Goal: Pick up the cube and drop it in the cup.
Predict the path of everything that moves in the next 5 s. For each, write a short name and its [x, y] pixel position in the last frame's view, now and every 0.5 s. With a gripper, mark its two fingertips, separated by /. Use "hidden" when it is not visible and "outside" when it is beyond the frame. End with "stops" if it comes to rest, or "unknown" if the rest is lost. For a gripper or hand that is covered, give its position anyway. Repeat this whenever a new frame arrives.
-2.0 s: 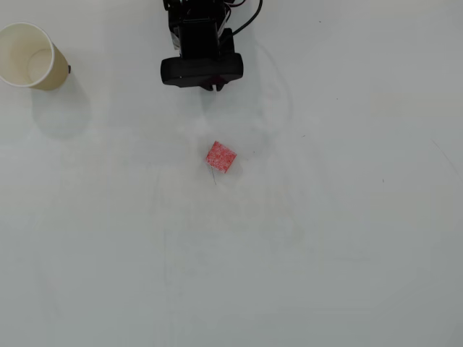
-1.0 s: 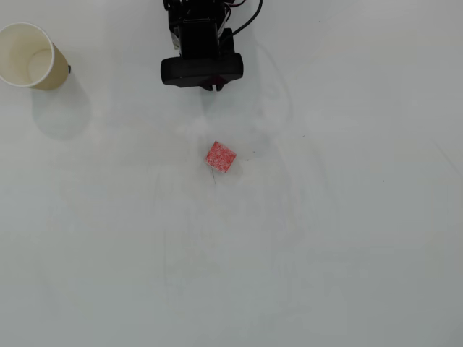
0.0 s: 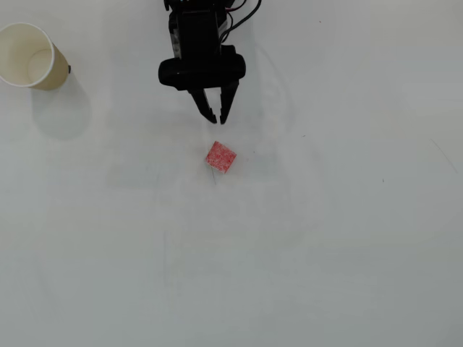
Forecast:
black robot gripper: [215, 122]/[222, 123] [207, 129]/[224, 129] [169, 127]/[230, 127] [166, 127]/[230, 127] [174, 134]/[237, 130] [177, 145]/[238, 141] [175, 157]/[237, 154] [174, 166]/[235, 163] [178, 166]/[234, 163] [177, 166]/[232, 163] [175, 161]/[227, 159]

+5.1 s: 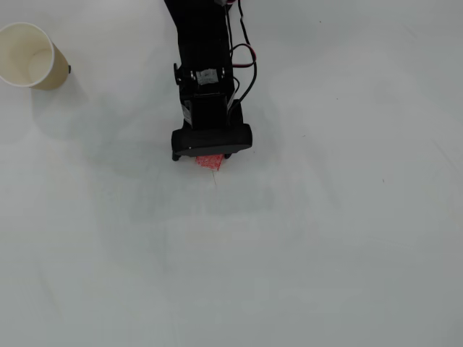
red speckled cube: [211, 155] [213, 155] [218, 155] [198, 155] [165, 144] [111, 120] [51, 74] [44, 62] [36, 49] [28, 36] [32, 47]
black robot gripper: [175, 160]/[226, 158] [198, 165]/[227, 161] [203, 164]/[231, 160] [185, 166]/[212, 165] [150, 157]/[178, 160] [94, 129]/[120, 140] [31, 76]/[52, 98] [26, 57]/[44, 84] [21, 38]/[35, 70] [16, 19]/[27, 56] [12, 19]/[30, 63]

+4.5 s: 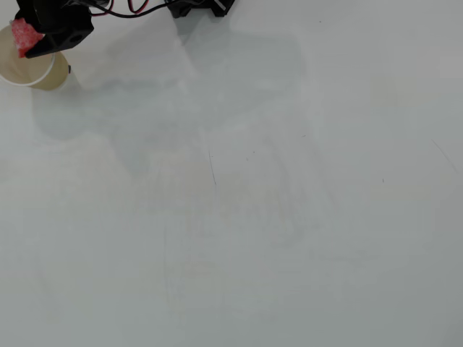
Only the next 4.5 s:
red speckled cube: [28, 36] [32, 47] [36, 58] [40, 69] stops
black robot gripper: [16, 19]/[27, 56] [12, 19]/[30, 63] [9, 18]/[34, 71] [5, 18]/[37, 78] [31, 64]/[60, 104] [57, 110]/[83, 130] [129, 136]/[146, 143] [197, 131]/[205, 132] [210, 113]/[217, 114] [207, 98]/[214, 98]

